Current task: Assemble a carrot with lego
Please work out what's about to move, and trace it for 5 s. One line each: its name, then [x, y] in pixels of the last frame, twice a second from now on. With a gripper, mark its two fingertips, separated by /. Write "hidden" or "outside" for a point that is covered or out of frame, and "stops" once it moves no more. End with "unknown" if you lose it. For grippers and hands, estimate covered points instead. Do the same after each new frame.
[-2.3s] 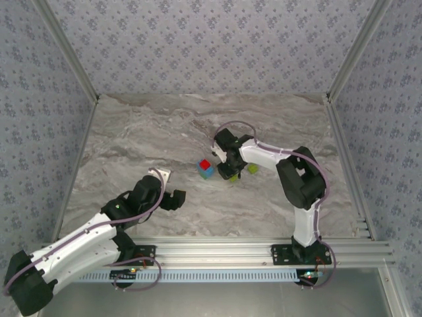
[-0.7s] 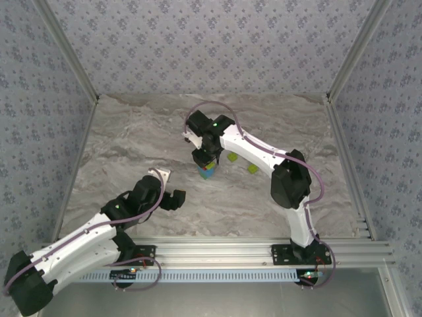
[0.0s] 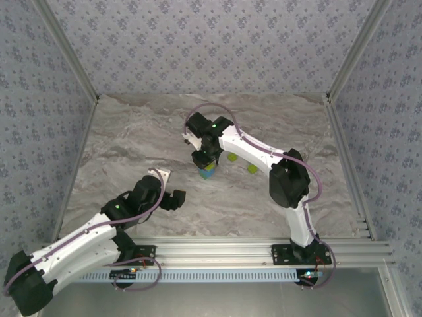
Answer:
green, blue and red lego stack: [206, 170] [206, 170] [206, 170] [206, 169] [206, 168] [208, 170] [210, 178] [209, 182] stops
long lime green lego brick: [207, 164] [207, 164] [207, 164] [207, 164] [206, 162] [208, 164] [210, 172] [210, 175] stops
robot's right gripper: [201, 164]/[206, 160] [200, 164]/[206, 160] [200, 164]/[205, 160] [200, 165]/[206, 161] [201, 162]/[206, 158] [203, 166]/[207, 160] [205, 176]/[208, 169] [206, 179]/[207, 172] [205, 179]/[205, 170] [204, 182]/[205, 170] [206, 165]/[210, 146]

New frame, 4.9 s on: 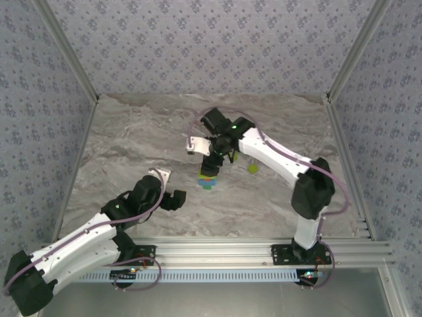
small lime green lego brick: [253, 168] hidden [253, 168] [253, 168] hidden hidden hidden hidden [218, 177] [212, 181] [210, 182]
robot's left gripper: [163, 186]/[183, 192] [164, 186]/[183, 192] [164, 186]/[183, 193] [164, 186]/[183, 193] [164, 186]/[183, 192] [164, 186]/[183, 192] [164, 186]/[183, 192] [167, 185]/[185, 191] [180, 169]/[198, 173] [190, 176]/[205, 176] [197, 175]/[208, 173]
robot's right gripper: [203, 172]/[205, 154] [241, 162]/[256, 152] [245, 175]/[261, 170] [241, 167]/[258, 162] [244, 166]/[260, 162] [244, 172]/[258, 169] [245, 170]/[254, 168] [238, 170]/[245, 167] [217, 185]/[221, 178] [211, 184]/[214, 176] [208, 185]/[212, 176]

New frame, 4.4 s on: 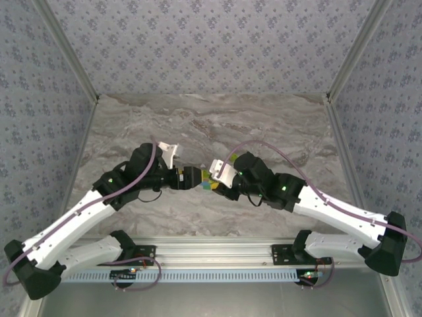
small lime green lego brick: [213, 180] [210, 182] [208, 183] [207, 183] [206, 181] [206, 174] [205, 166] [204, 162] stops
robot's left gripper: [187, 175]/[202, 176] [197, 175]/[208, 173] [201, 175]/[210, 173] [205, 177]/[211, 174] [206, 180]/[211, 178] [206, 180]/[209, 178] [203, 169]/[205, 166] [203, 165]/[203, 161] stops
robot's right gripper: [213, 184]/[216, 176] [208, 185]/[212, 177] [207, 185]/[210, 177] [207, 183]/[210, 175] [206, 182]/[210, 174] [207, 182]/[210, 173] [212, 178]/[220, 157] [211, 177]/[217, 155] [203, 171]/[208, 149] [198, 167]/[201, 151] [199, 166]/[200, 157]

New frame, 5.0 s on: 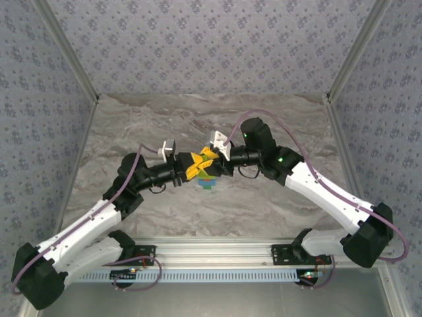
small lime green lego brick: [203, 161] [214, 161] [225, 161] [227, 157] [228, 151] [228, 149] [228, 150] [227, 150] [226, 153] [223, 158] [220, 161]
robot's left gripper: [202, 164]/[202, 160] [199, 168]/[199, 156] [173, 154]/[173, 154] [189, 159]/[192, 160] [179, 162]/[194, 174] [198, 169]/[202, 186] [202, 168]/[206, 185] [206, 169]/[208, 183] [207, 171]/[209, 181] stops
robot's right gripper: [199, 166]/[200, 157] [200, 167]/[201, 159] [219, 164]/[221, 157] [223, 160]/[226, 155] [225, 154]/[227, 149] [225, 153]/[227, 148] [224, 154]/[226, 149] [224, 154]/[226, 150] [223, 156]/[225, 151] [220, 162]/[222, 157] [216, 165]/[218, 160]

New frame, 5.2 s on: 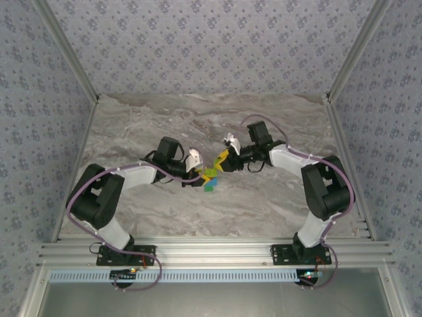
robot's right gripper: [216, 165]/[217, 161] [216, 166]/[217, 161] [215, 167]/[215, 162] [215, 168]/[215, 164] [215, 170]/[215, 165] [214, 170]/[214, 166] stops

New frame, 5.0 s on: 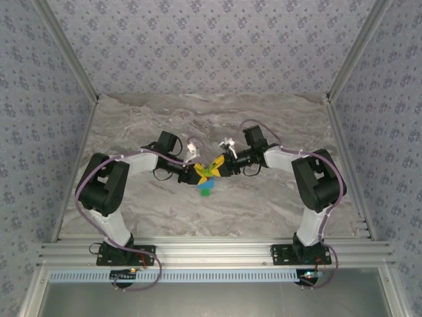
green, blue and red lego stack: [206, 185] [205, 185] [204, 185] [203, 185] [204, 184] [204, 182] [204, 176] [204, 171] [205, 171] [208, 173] [207, 174]
long lime green lego brick: [206, 172] [206, 172] [204, 172] [204, 172] [204, 171] [205, 169] [206, 166] [205, 163] [206, 161] [208, 163] [208, 165]
small lime green lego brick: [214, 166] [213, 166] [212, 166] [211, 166] [211, 167] [211, 165] [212, 162] [211, 159] [211, 157] [214, 159] [214, 162]
robot's left gripper: [205, 174]/[205, 179] [205, 174]/[205, 179] [204, 174]/[204, 179] [203, 174]/[203, 179] [203, 174]/[203, 179] [203, 170]/[204, 175] [205, 167]/[206, 173] [203, 162]/[205, 168] [203, 159]/[205, 165] [206, 164]/[207, 170] [207, 164]/[209, 173]
robot's right gripper: [212, 172]/[212, 168] [211, 172]/[211, 168] [210, 172]/[210, 168] [209, 172]/[209, 168] [209, 172]/[209, 168] [214, 182]/[218, 171] [226, 167]/[234, 153] [228, 164]/[238, 152] [228, 166]/[238, 154] stops

